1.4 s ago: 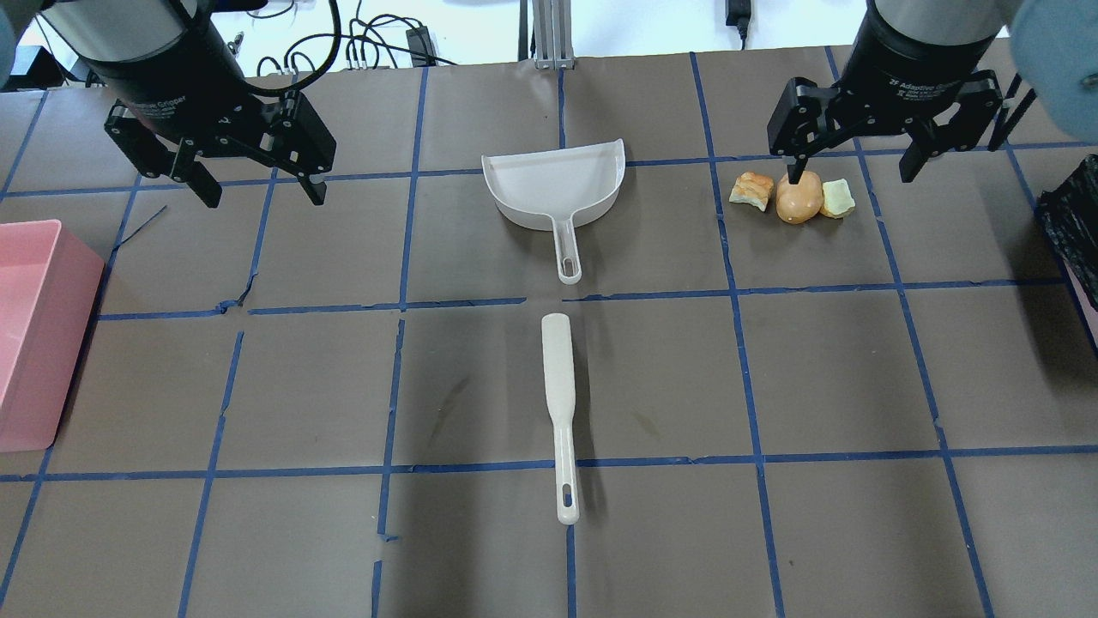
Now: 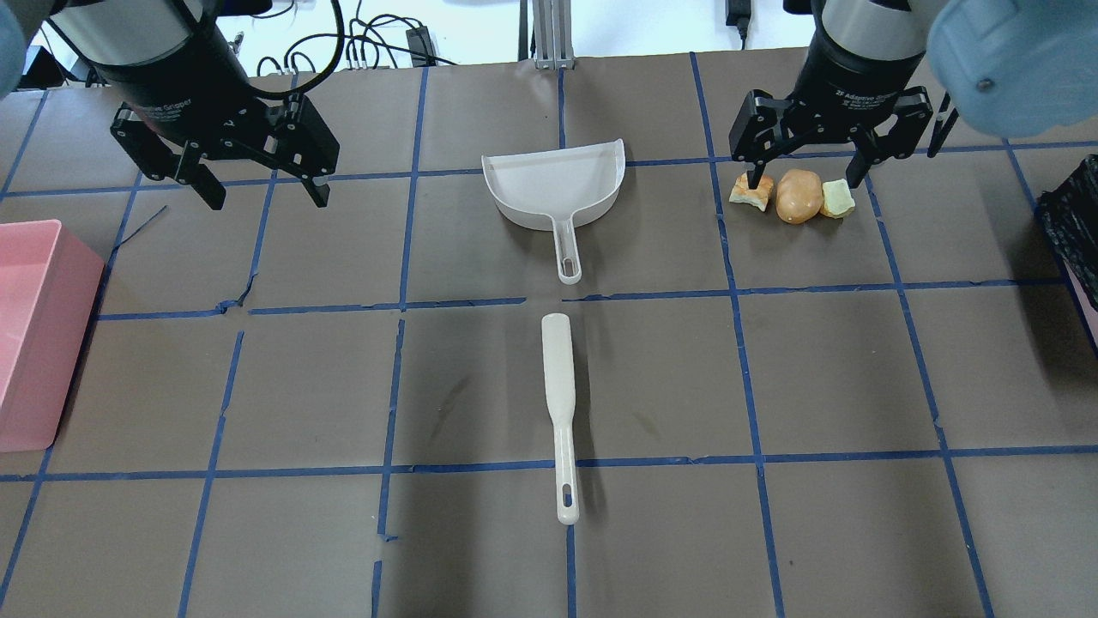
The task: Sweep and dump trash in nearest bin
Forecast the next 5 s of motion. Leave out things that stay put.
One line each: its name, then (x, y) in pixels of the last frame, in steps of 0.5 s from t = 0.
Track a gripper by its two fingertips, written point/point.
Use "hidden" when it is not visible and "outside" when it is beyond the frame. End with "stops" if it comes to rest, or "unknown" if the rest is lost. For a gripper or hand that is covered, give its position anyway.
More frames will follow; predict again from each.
white dustpan: (556, 192) (556, 192) (556, 192) (556, 192) (556, 192) (556, 192) (556, 192) (550, 191) (540, 189) (549, 173) (594, 150)
robot's left gripper: (225, 201)/(321, 199) (225, 202)/(321, 199) (225, 201)/(320, 199) (225, 201)/(321, 199) (225, 203)/(321, 201) (225, 204)/(321, 202) (227, 208)/(323, 206) (231, 209)/(326, 207) (262, 241)/(357, 241) (274, 275)/(368, 277) (356, 352)/(444, 360)
robot's right gripper: (746, 190)/(834, 190) (706, 195)/(789, 197) (642, 167)/(718, 165) (567, 169)/(634, 162) (538, 212)/(599, 203) (533, 244)/(589, 236) (536, 253)/(584, 246) (539, 260)/(582, 254) (548, 258)/(570, 254) (564, 230)/(585, 225) (656, 198)/(675, 189)

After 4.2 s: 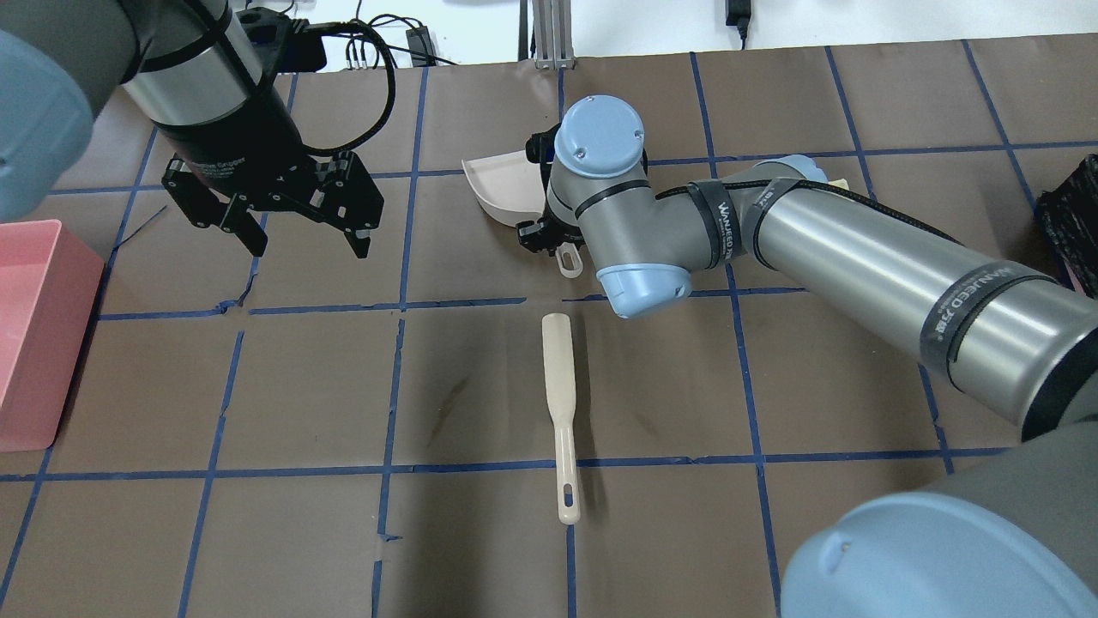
white dustpan: (537, 189) (554, 165) (629, 144) (725, 149) (832, 158) (912, 160) (935, 169) (934, 180) (926, 187) (922, 193) (918, 194)
white hand brush: (561, 409) (561, 409) (561, 409) (561, 409) (561, 409) (561, 409) (561, 409) (561, 409) (561, 409) (567, 409) (584, 389)
robot's left gripper: (267, 248)/(361, 249) (288, 301)/(381, 305) (391, 374)/(477, 381) (499, 419)/(577, 423) (551, 447)/(625, 455) (543, 457)/(615, 467) (538, 457)/(605, 469) (534, 463)/(590, 471) (540, 467)/(581, 473) (552, 469)/(573, 472) (564, 456)/(585, 459)
robot's right gripper: (549, 253)/(570, 249) (582, 219)/(603, 213) (699, 191)/(718, 180) (836, 182)/(848, 168) (972, 180)/(974, 162) (1048, 154)/(1044, 135) (1075, 154)/(1066, 135) (1053, 169)/(1046, 151) (1043, 179)/(1035, 162) (1038, 184)/(1029, 167) (1029, 183)/(1021, 166)

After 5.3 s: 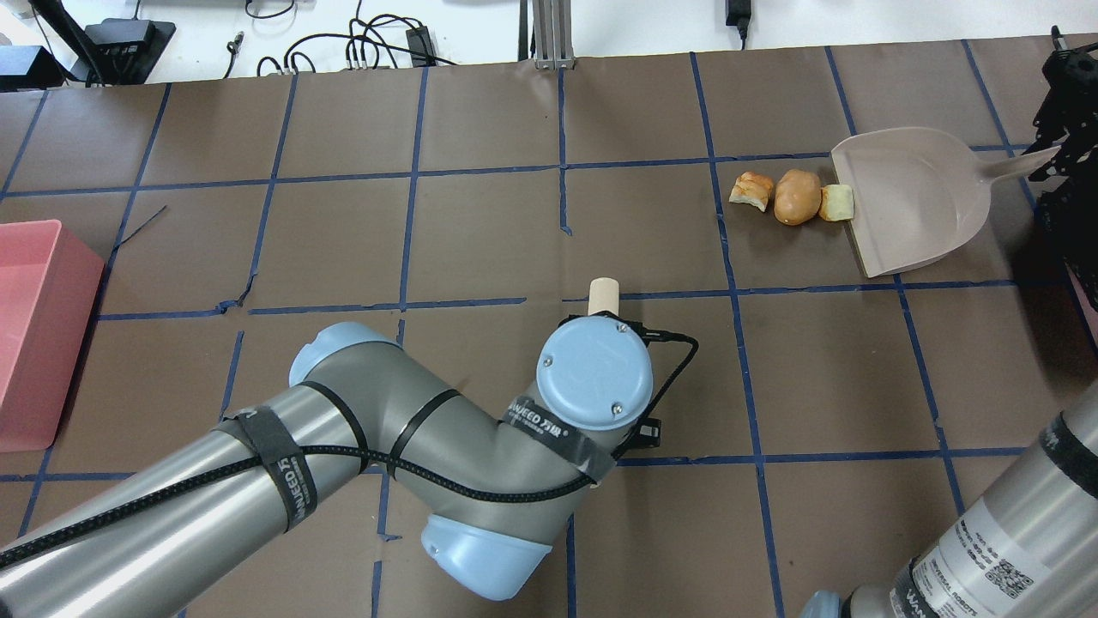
white hand brush: (594, 376) (658, 296) (686, 254) (708, 218) (715, 205) (718, 200) (729, 199) (760, 209) (790, 213) (807, 220) (827, 223)
round brown potato: (796, 196) (796, 196) (797, 196) (798, 196) (798, 196) (799, 195) (807, 194) (841, 191) hidden hidden hidden
pale yellow chunk: (835, 203) (835, 201) (835, 201) (835, 201) (835, 201) (835, 201) (839, 201) (857, 204) (879, 203) hidden hidden
robot's left gripper: (582, 434)/(603, 436) (631, 364)/(652, 365) (675, 298)/(695, 299) (704, 261)/(723, 261) (708, 255)/(727, 254) (710, 248)/(728, 247) (725, 246)/(743, 246) (750, 263)/(768, 263) (775, 267)/(794, 268) (792, 276)/(811, 278) (812, 280)/(831, 281)

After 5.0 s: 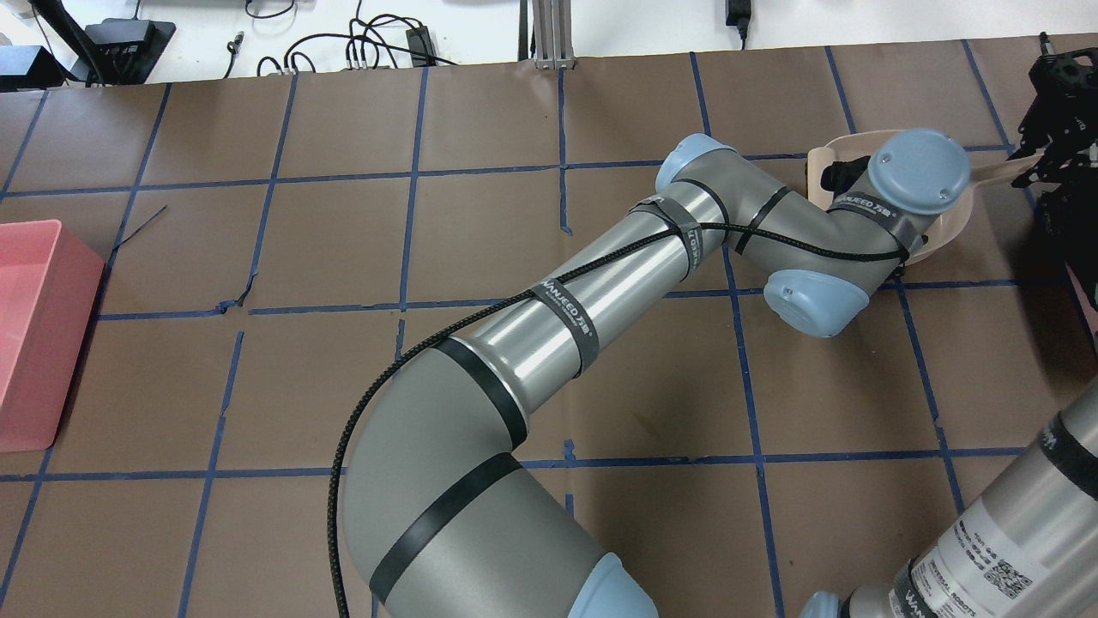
white dustpan: (899, 196) (893, 197) (890, 198) (888, 199) (887, 199) (887, 199) (886, 198) (884, 191) (919, 173) (974, 146) hidden
white hand brush: (827, 223) (841, 226) (846, 229) (850, 232) (831, 216) (800, 203) (793, 197) (795, 193) (768, 175) (709, 150) (609, 169)
torn bread piece: hidden hidden hidden hidden hidden (881, 206) (879, 205) (877, 198) (892, 169) (916, 124) hidden
round brown potato: hidden hidden hidden (892, 182) hidden (901, 191) (900, 189) (901, 184) (930, 168) (973, 141) hidden
pale yellow chunk: hidden hidden hidden hidden hidden (916, 201) (915, 199) (915, 194) (946, 182) (995, 161) hidden
robot's left gripper: (812, 279)/(831, 281) (828, 285)/(847, 286) (846, 292)/(866, 294) (840, 295)/(860, 298) (818, 274)/(838, 276) (779, 255)/(798, 256) (777, 253)/(795, 254) (774, 244)/(794, 245) (746, 219)/(766, 220) (672, 194)/(691, 194) (596, 240)/(615, 239)
robot's right gripper: (1011, 189)/(1004, 172) (1001, 191)/(993, 174) (993, 193)/(986, 176) (992, 193)/(985, 177) (993, 194)/(985, 177) (993, 194)/(985, 177) (992, 192)/(985, 176) (997, 193)/(991, 176) (1024, 194)/(1019, 177) outside outside

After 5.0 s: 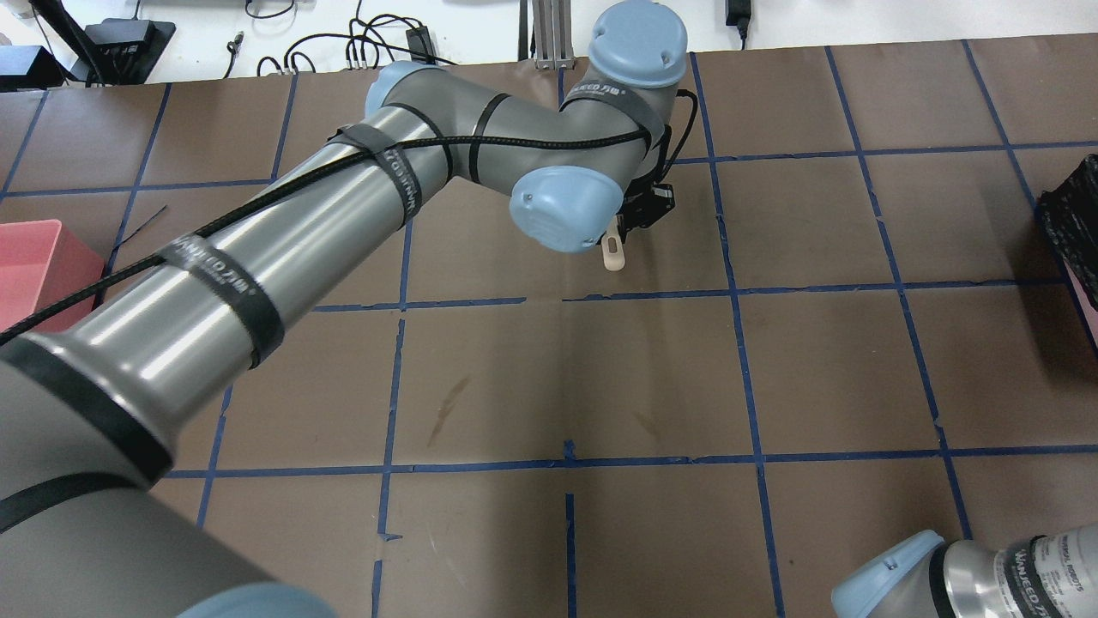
white dustpan: hidden hidden hidden hidden hidden hidden hidden (1077, 220) (1019, 181) (952, 155) (815, 139)
white hand brush: (609, 168) (579, 234) (558, 353) (561, 366) (564, 378) (564, 385) (564, 390) stops
robot's left gripper: (597, 238)/(616, 237) (543, 346)/(563, 345) (552, 411)/(573, 410) (560, 425)/(580, 427) (551, 436)/(572, 437) (554, 440)/(575, 440) (554, 448)/(574, 448) (548, 447)/(578, 448) (525, 426)/(595, 429) (472, 353)/(546, 355) (352, 257)/(436, 264)
robot's right gripper: outside outside outside outside outside outside outside outside outside (1001, 187)/(1017, 177) (876, 178)/(897, 171)

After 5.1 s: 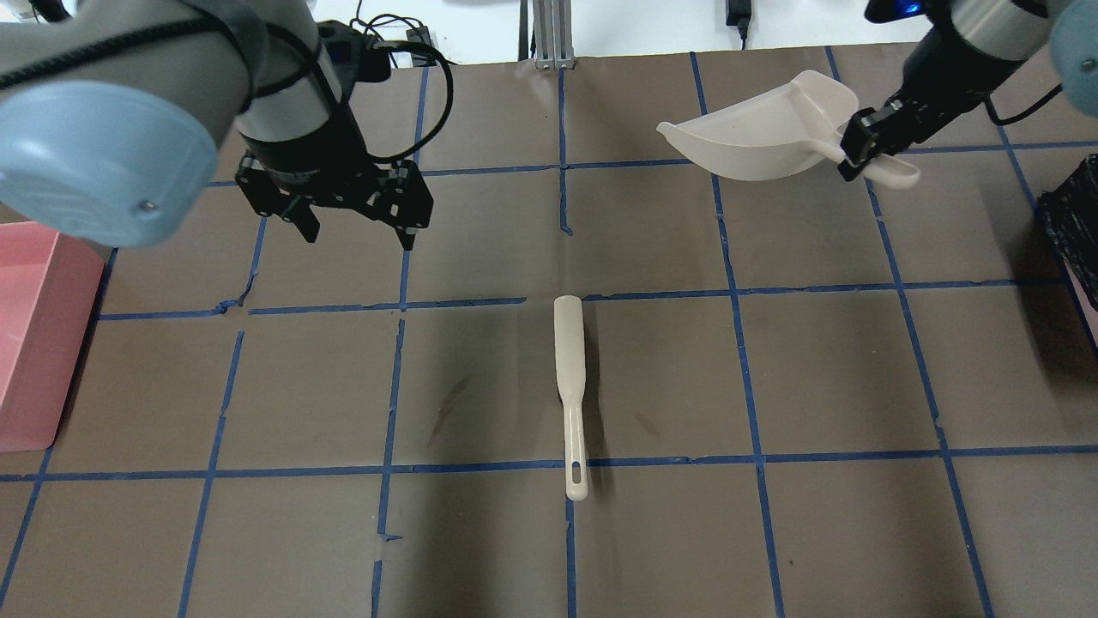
white dustpan: (776, 136) (680, 132) (601, 141) (571, 167) (563, 185) (559, 195) (554, 200) stops
robot's left gripper: (321, 236)/(409, 243) (264, 187)/(357, 197) (234, 176)/(327, 180) (233, 182)/(325, 185) (234, 184)/(326, 187) (232, 181)/(324, 186) (226, 177)/(320, 182) stops
robot's right gripper: (843, 177)/(864, 171) (715, 178)/(738, 173) (625, 192)/(649, 188) (580, 217)/(603, 213) (567, 234)/(589, 232) (556, 248)/(578, 246) (553, 257)/(575, 255) (552, 263)/(575, 260) (543, 261)/(588, 256) (557, 228)/(608, 223) (588, 198)/(662, 194)

